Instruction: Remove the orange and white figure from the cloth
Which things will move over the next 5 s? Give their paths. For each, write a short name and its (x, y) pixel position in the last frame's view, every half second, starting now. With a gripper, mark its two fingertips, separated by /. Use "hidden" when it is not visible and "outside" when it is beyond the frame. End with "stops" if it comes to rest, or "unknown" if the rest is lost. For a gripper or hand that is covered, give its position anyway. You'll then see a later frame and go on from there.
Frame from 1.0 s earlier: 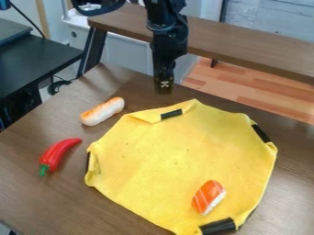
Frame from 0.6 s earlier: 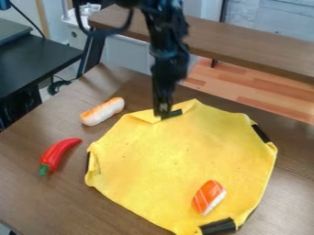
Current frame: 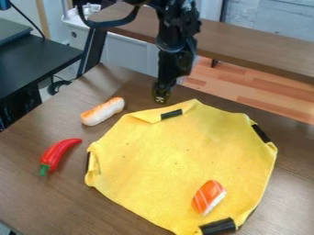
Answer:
orange and white salmon sushi toy: (209, 197) (209, 197) (209, 197) (209, 197) (209, 197) (209, 197) (190, 169) (167, 134) (141, 111) (110, 108) (79, 104)
black robot gripper: (160, 103)/(156, 94) (194, 132)/(186, 111) (216, 172)/(202, 146) (216, 182)/(203, 159) (216, 193)/(203, 172) (215, 203)/(204, 185) (196, 175)/(184, 160) (172, 137)/(159, 126) (145, 113)/(131, 104) (114, 110)/(100, 102) (83, 106)/(68, 99)

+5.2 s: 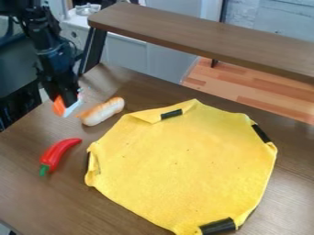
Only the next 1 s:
orange and white salmon sushi toy: (67, 103) (56, 120) (55, 129)
black robot gripper: (71, 105)/(56, 98) (60, 121)/(46, 114) (62, 133)/(43, 123)

